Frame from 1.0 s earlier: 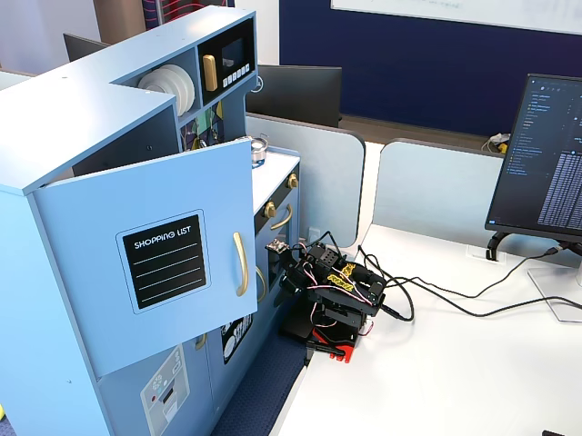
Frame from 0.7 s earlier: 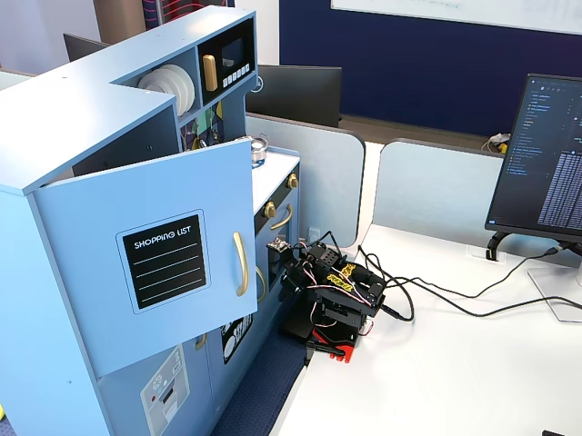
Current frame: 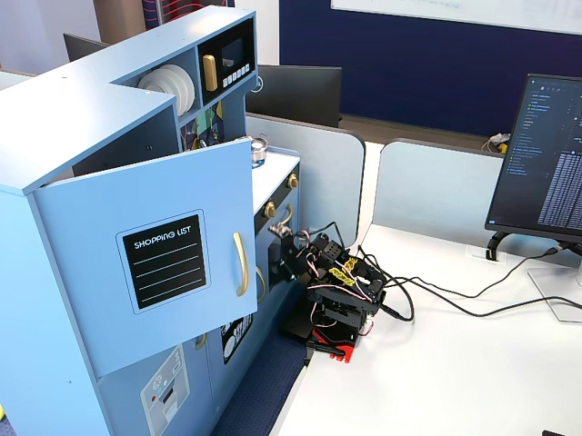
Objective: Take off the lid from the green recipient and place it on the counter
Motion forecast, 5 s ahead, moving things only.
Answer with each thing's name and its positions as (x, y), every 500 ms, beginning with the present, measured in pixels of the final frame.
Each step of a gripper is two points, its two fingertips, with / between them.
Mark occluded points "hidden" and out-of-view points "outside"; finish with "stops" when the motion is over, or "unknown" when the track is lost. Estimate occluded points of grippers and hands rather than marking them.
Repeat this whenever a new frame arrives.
black robot gripper: (269, 286)/(271, 289) (248, 227)/(249, 232) (239, 182)/(236, 205) (229, 179)/(224, 201) (219, 176)/(212, 197) (212, 179)/(205, 199) (207, 183)/(199, 204) (205, 188)/(198, 204) (202, 192)/(199, 199) (208, 174)/(205, 179) (230, 147)/(226, 151)

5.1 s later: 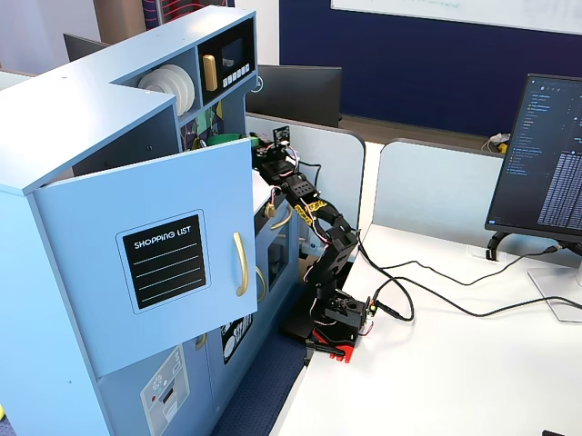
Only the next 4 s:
green lid: (229, 144) (242, 149) (240, 163) (238, 174) stops
black robot gripper: (236, 141)/(231, 144) (248, 142)/(244, 145) (244, 156)/(240, 159) (243, 167)/(237, 171) (246, 169)/(236, 174) (250, 171)/(239, 176) (250, 195)/(247, 200) (253, 241)/(254, 244) (266, 277)/(268, 279)

